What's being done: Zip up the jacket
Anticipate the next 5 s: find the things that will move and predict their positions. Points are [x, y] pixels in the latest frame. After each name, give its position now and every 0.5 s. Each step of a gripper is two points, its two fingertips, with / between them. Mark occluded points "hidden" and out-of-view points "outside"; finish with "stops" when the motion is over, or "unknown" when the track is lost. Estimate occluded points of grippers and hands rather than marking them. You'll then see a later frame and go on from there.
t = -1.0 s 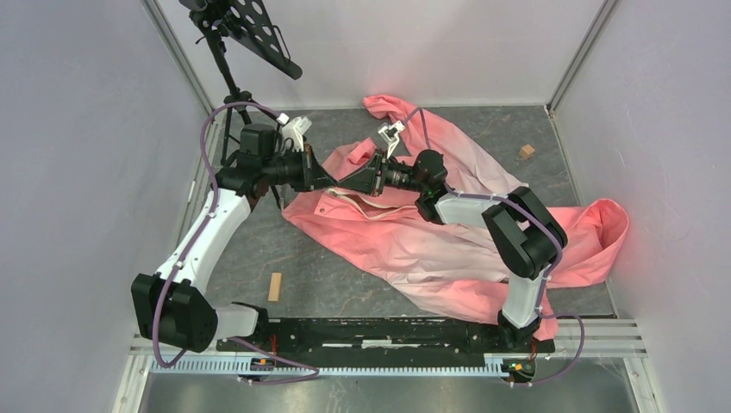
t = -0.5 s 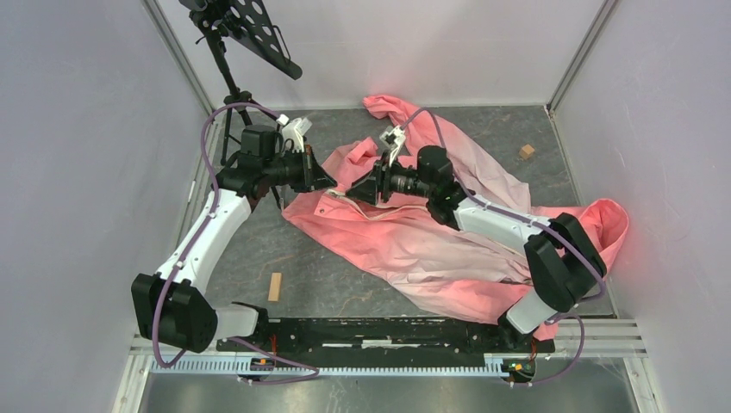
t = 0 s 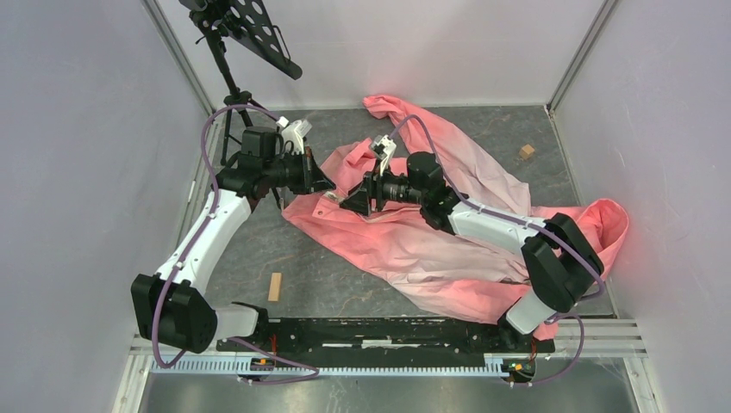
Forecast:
robot's left gripper: [334, 186]/[334, 186] [333, 187]/[333, 187] [333, 186]/[333, 186] [333, 186]/[333, 186] [333, 186]/[333, 186] [333, 186]/[333, 186] [331, 184]/[331, 184] [323, 185]/[323, 185] [302, 181]/[302, 181] [305, 179]/[305, 179] [299, 178]/[299, 178]
robot's right gripper: [341, 204]/[349, 193] [341, 203]/[347, 197] [338, 206]/[343, 199] [334, 205]/[339, 200] [331, 202]/[335, 199] [330, 200]/[332, 198] [330, 197]/[330, 197] [342, 199]/[342, 199] [382, 211]/[382, 211] [471, 221]/[471, 221] [523, 241]/[523, 241]

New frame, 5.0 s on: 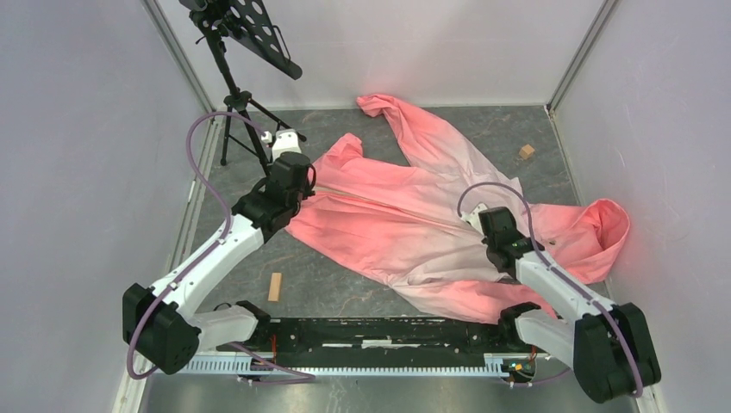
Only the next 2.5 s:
robot's left gripper: [298, 178]/[298, 178] [302, 180]/[302, 180] [299, 179]/[299, 179] [300, 183]/[300, 183] [281, 183]/[314, 180] [265, 165]/[299, 166]
robot's right gripper: [526, 243]/[526, 243] [556, 243]/[556, 243] [550, 241]/[550, 241] [524, 219]/[560, 209] [559, 182]/[612, 190] [592, 177]/[640, 198]

